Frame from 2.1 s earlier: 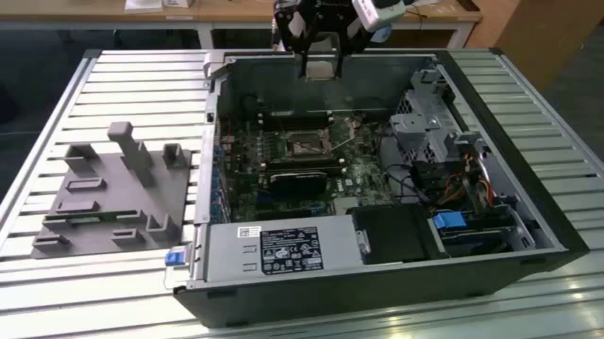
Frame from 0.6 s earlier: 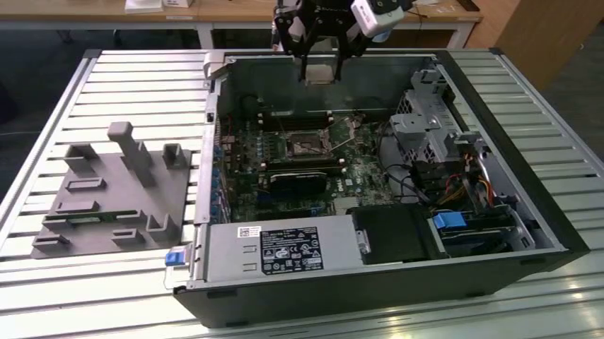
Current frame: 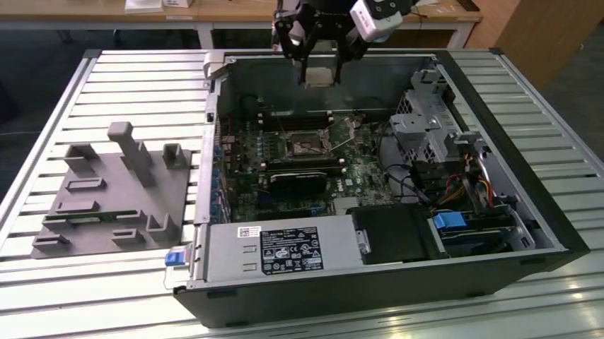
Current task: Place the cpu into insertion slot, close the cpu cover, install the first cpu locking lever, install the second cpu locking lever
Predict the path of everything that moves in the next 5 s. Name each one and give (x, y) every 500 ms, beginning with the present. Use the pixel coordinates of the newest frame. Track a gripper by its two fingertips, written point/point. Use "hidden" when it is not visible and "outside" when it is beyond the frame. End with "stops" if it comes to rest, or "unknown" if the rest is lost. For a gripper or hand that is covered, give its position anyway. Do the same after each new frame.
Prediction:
square silver CPU: (319, 77) (319, 80) (319, 83) (318, 85) (318, 86) (318, 88) (317, 90) (316, 92) (316, 94) stops
gripper: (331, 89)/(304, 89) (331, 91)/(304, 91) (330, 93)/(304, 93) (330, 95)/(304, 95) (330, 97)/(303, 97) (329, 99)/(303, 99) (328, 101)/(302, 101) (328, 102)/(302, 102) (328, 104)/(302, 104) stops

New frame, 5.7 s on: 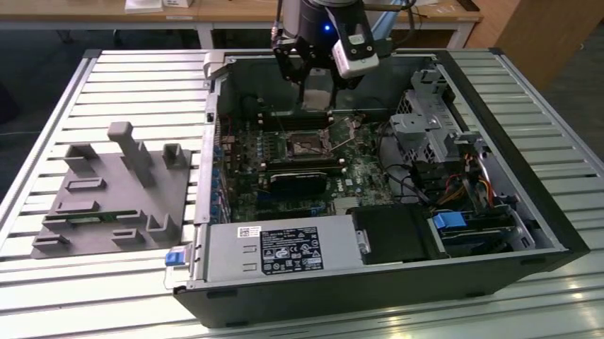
gripper: (329, 111)/(304, 107) (329, 113)/(304, 108) (330, 114)/(305, 108) (330, 116)/(306, 108) (330, 118)/(307, 109) (331, 119)/(309, 109) (331, 121)/(310, 109) (331, 122)/(311, 109) stops

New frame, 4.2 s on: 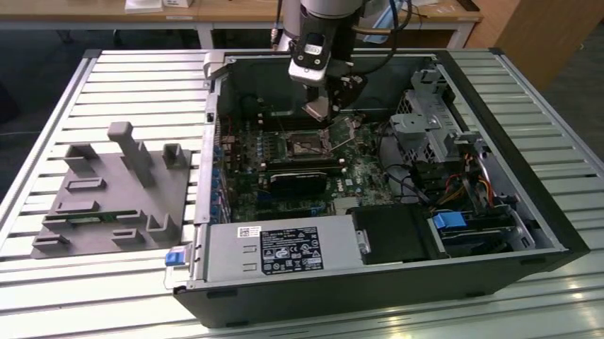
gripper: (331, 124)/(313, 110) (330, 126)/(315, 110) (330, 127)/(316, 111) (329, 128)/(318, 111) (329, 130)/(319, 112) (328, 131)/(320, 113) (327, 133)/(320, 115) (325, 134)/(320, 116) stops

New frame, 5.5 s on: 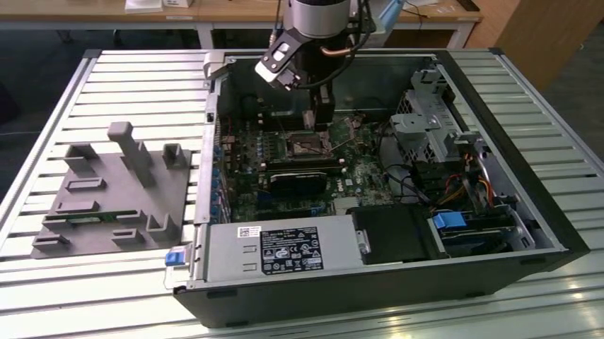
square silver CPU: (314, 119) (314, 121) (313, 123) (313, 126) (312, 128) (312, 129) (311, 130) (311, 131) stops
gripper: (319, 136)/(316, 118) (319, 138)/(316, 121) (318, 140)/(315, 123) (318, 142)/(314, 124) (318, 143)/(314, 126) (317, 144)/(314, 127) (317, 145)/(313, 128) (316, 146)/(313, 128) (315, 146)/(311, 129) stops

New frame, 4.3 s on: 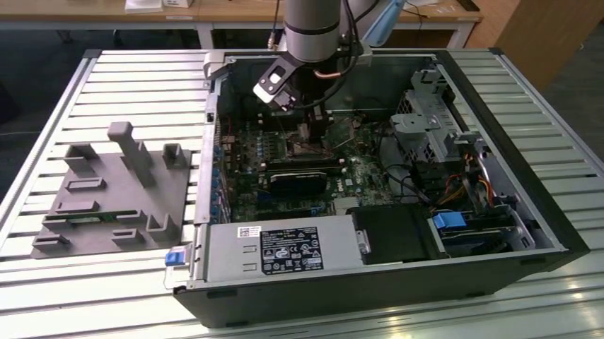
gripper: (314, 146)/(310, 129) (312, 148)/(309, 131) (311, 150)/(308, 133) (311, 151)/(307, 134) (309, 152)/(306, 136) (308, 154)/(305, 137) stops

